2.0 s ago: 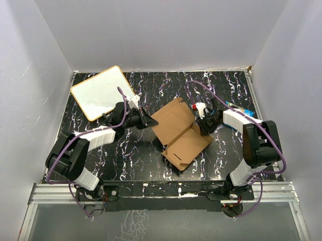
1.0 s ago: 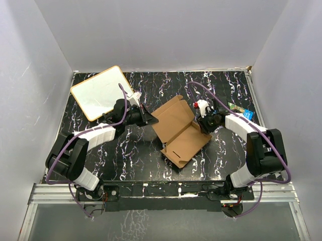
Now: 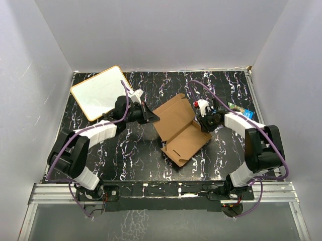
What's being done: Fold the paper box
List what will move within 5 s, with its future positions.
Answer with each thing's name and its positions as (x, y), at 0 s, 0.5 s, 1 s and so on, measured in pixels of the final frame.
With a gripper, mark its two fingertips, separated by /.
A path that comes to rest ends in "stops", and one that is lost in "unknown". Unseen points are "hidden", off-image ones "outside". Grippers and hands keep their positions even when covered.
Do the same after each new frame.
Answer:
robot's left gripper: (160, 118)/(160, 118) (160, 117)/(161, 117) (161, 114)/(161, 114) (161, 110)/(164, 110) (149, 104)/(157, 105) (133, 109)/(146, 111) (132, 118)/(145, 119) (136, 116)/(146, 117) (148, 137)/(155, 135) (154, 138)/(157, 137) (155, 137)/(159, 136)
robot's right gripper: (202, 131)/(205, 128) (201, 129)/(202, 128) (199, 126)/(205, 121) (207, 123)/(212, 119) (208, 123)/(213, 119) (209, 122)/(214, 119) (209, 124)/(214, 120) (209, 124)/(214, 120) (204, 129)/(209, 125) stops

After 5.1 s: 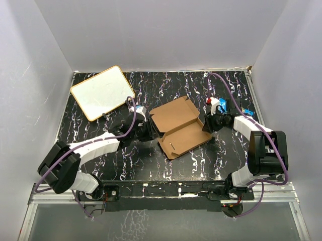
robot's left gripper: (155, 136)/(159, 135) (153, 134)/(159, 133) (154, 131)/(160, 130) (153, 133)/(159, 132) (155, 128)/(162, 127) (154, 130)/(155, 130) (155, 134)/(155, 134) (160, 135)/(161, 135) (164, 134)/(165, 134) (164, 133)/(165, 133) (160, 132)/(163, 132)
robot's right gripper: (203, 129)/(207, 127) (203, 129)/(207, 127) (202, 132)/(206, 129) (200, 137)/(204, 133) (202, 137)/(205, 132) (210, 130)/(212, 128) (210, 132)/(212, 131) (205, 136)/(206, 135) (201, 139)/(202, 137) (202, 139)/(204, 137) (204, 138)/(205, 136)

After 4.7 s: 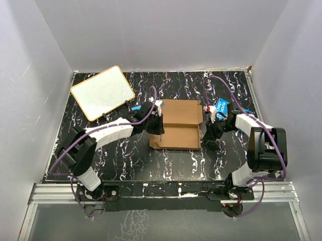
robot's left gripper: (163, 132)/(164, 132) (157, 133)/(159, 133) (155, 143)/(156, 143) (154, 148)/(155, 148) (157, 145)/(157, 145) (162, 145)/(162, 145) (157, 139)/(158, 139) (142, 129)/(146, 129) (142, 137)/(147, 137) (145, 137)/(149, 136) (149, 136)/(150, 136)
robot's right gripper: (203, 139)/(205, 137) (204, 137)/(206, 135) (203, 136)/(205, 133) (204, 136)/(206, 134) (200, 139)/(202, 137) (197, 141)/(199, 138) (198, 141)/(199, 138) (198, 141)/(200, 138) (198, 137)/(202, 134) (195, 133)/(199, 132) (194, 135)/(198, 133)

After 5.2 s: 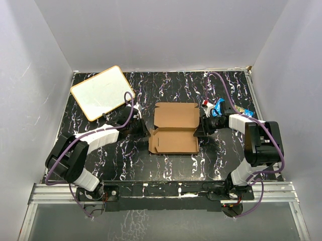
robot's left gripper: (150, 135)/(151, 135) (155, 131)/(156, 131) (158, 133)/(160, 132) (155, 135)/(158, 134) (154, 136)/(159, 134) (154, 139)/(159, 137) (154, 139)/(161, 138) (156, 138)/(157, 138) (153, 138)/(156, 138) (154, 137)/(154, 137) (149, 137)/(156, 138)

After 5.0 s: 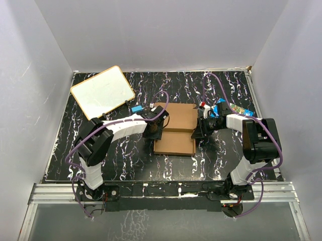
small blue block: (137, 108) (137, 108) (137, 108) hidden (137, 109) (136, 114) (140, 120) (152, 127) (168, 137) stops
robot's left gripper: (149, 137)/(157, 138) (151, 135)/(160, 135) (135, 119)/(145, 118) (130, 109)/(142, 114) (132, 107)/(141, 113) (136, 112)/(138, 113) (136, 120)/(140, 121) (153, 138)/(156, 138) (166, 140)/(169, 142) stops
robot's right gripper: (191, 137)/(194, 136) (192, 138)/(195, 136) (199, 135)/(203, 132) stops

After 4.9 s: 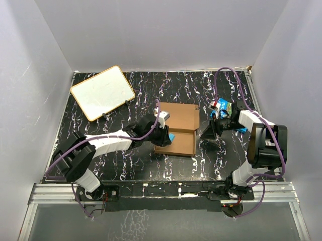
small blue block: (170, 138) (170, 139) (170, 141) (170, 144) (171, 145) (171, 145) (171, 145) (171, 145) (171, 145) (173, 147) (174, 148)
robot's left gripper: (167, 141)/(171, 143) (167, 142)/(170, 143) (164, 140)/(173, 144) (159, 129)/(174, 135) (145, 118)/(158, 117) (146, 114)/(159, 111) (146, 109)/(158, 108) (153, 114)/(160, 113) (155, 112)/(158, 111) (157, 116)/(157, 116) (151, 112)/(157, 110)
robot's right gripper: (200, 137)/(203, 133) (200, 137)/(203, 133) (201, 137)/(203, 133) (201, 136)/(203, 133) (201, 136)/(203, 133) (201, 136)/(203, 133) (201, 136)/(203, 133) (201, 136)/(203, 132) (201, 136)/(203, 132) (202, 130)/(205, 127) (202, 114)/(206, 111)

